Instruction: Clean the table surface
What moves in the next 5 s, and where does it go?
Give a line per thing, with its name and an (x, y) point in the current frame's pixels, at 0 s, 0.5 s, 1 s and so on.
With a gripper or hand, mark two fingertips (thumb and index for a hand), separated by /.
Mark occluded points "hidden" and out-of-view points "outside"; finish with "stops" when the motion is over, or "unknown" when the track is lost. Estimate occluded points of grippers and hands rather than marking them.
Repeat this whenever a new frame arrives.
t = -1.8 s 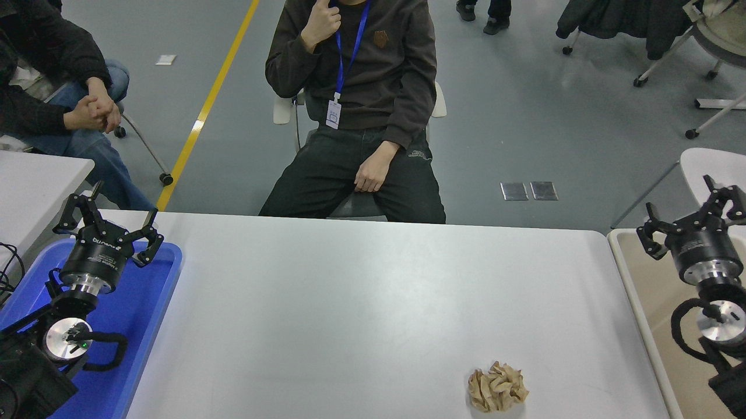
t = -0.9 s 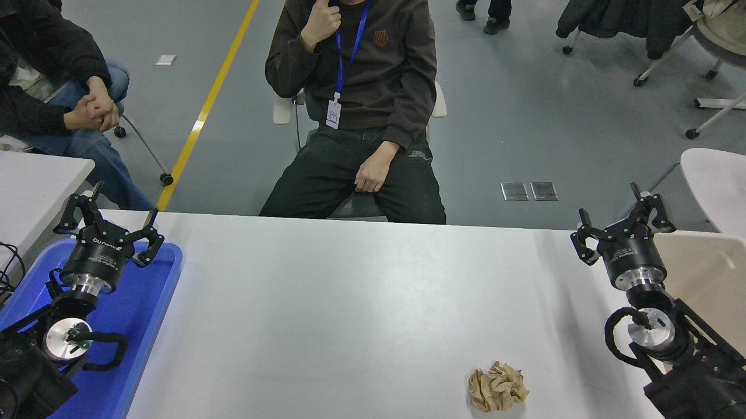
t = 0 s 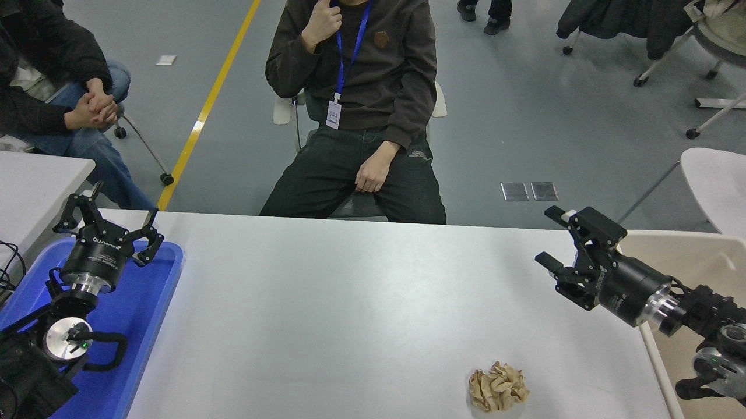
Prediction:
crumpled brown paper ball: (498, 388) (498, 388) (498, 388) (498, 388) (498, 388) (498, 388) (499, 389) (506, 391) (512, 391) (519, 388) (530, 368)
left hand (person with lanyard): (335, 9)/(328, 0) (323, 4)/(315, 0) (315, 2)/(305, 0) (314, 1)/(303, 0) (314, 2)/(304, 0) (313, 2)/(303, 0) (311, 1)/(302, 0) (308, 0)/(299, 0) (304, 0)/(295, 0) (309, 1)/(300, 0) (321, 2)/(313, 0)
robot's right gripper: (558, 196)/(543, 238) (497, 292)/(514, 315) (476, 347)/(506, 338) (471, 377)/(500, 346) (465, 389)/(491, 353) (469, 396)/(495, 359) (474, 407)/(498, 368) (479, 410)/(503, 371) (484, 398)/(493, 384) (488, 386)/(488, 386) (497, 362)/(497, 362)

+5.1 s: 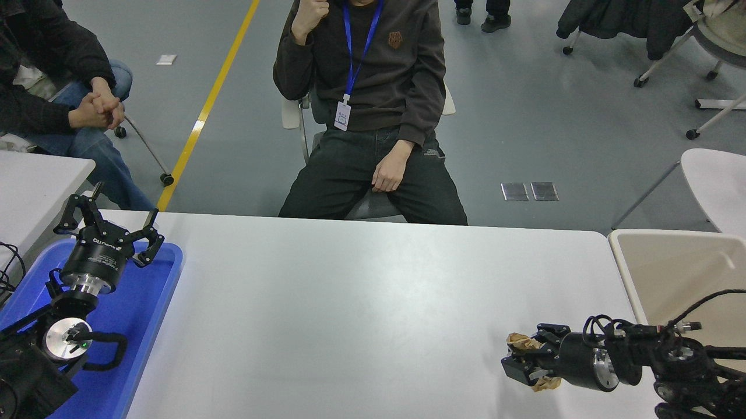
crumpled brown paper ball: (533, 362) (543, 329) (563, 277) (603, 234) (660, 214) (722, 216) (741, 242) (745, 262) (745, 287) (745, 304) (714, 320)
left hand (person with lanyard): (324, 2)/(316, 0) (329, 3)/(322, 0) (329, 3)/(323, 0) (329, 4)/(325, 1) (329, 48)/(325, 52) (330, 158)/(317, 180) (350, 147)/(346, 169) (356, 152)/(352, 172) (359, 156)/(353, 175) stops
right hand (person with lanyard): (373, 182)/(374, 191) (383, 179)/(385, 189) (381, 178)/(383, 188) (378, 177)/(380, 186) (368, 171)/(370, 181) (350, 161)/(351, 170) (350, 159)/(351, 169) (343, 67)/(338, 72) outside outside outside
left hand (person in jeans): (96, 94)/(111, 112) (96, 94)/(111, 112) (95, 93)/(110, 112) (94, 93)/(110, 112) (94, 93)/(110, 112) (94, 93)/(110, 112) (94, 93)/(110, 112) (93, 93)/(108, 112) (94, 93)/(109, 112) (72, 81)/(88, 100) (35, 61)/(44, 78)
right hand (person in jeans): (91, 97)/(96, 112) (91, 97)/(96, 112) (90, 96)/(94, 112) (90, 95)/(93, 112) (90, 95)/(93, 112) (90, 95)/(93, 112) (90, 95)/(93, 112) (90, 95)/(93, 112) (90, 95)/(93, 112) (68, 83)/(78, 96) (38, 61)/(54, 68)
robot's right gripper: (498, 354)/(498, 354) (508, 308)/(508, 308) (519, 261)/(519, 261) (550, 216)/(550, 216) (618, 193)/(618, 193) (686, 192)/(686, 192) (719, 215)/(719, 215) (734, 234)/(734, 234) (737, 255)/(737, 255) outside (732, 271)/outside

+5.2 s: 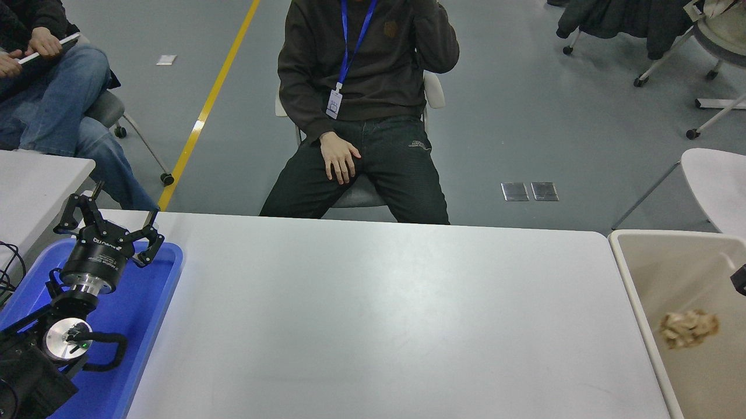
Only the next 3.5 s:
left hand (person with lanyard): (360, 157)/(353, 177) (360, 157)/(353, 177) (360, 157)/(353, 177) (360, 157)/(353, 177) (360, 157)/(353, 177) (360, 157)/(353, 177) (363, 155)/(357, 176) (377, 156)/(374, 173)
right hand (person with lanyard): outside outside outside outside outside outside (422, 3)/(428, 3) (407, 120)/(399, 133)
left hand (person in jeans): (20, 52)/(22, 68) (30, 72)/(28, 86) (40, 73)/(46, 79) stops
right hand (person in jeans): (27, 51)/(44, 56) (27, 64)/(50, 73) outside outside outside outside outside outside
robot's right gripper: (734, 266)/outside (743, 256)/outside outside outside/(726, 218) (713, 168)/(657, 194) (634, 189)/(586, 212) (623, 188)/(578, 213) (612, 177)/(568, 204)

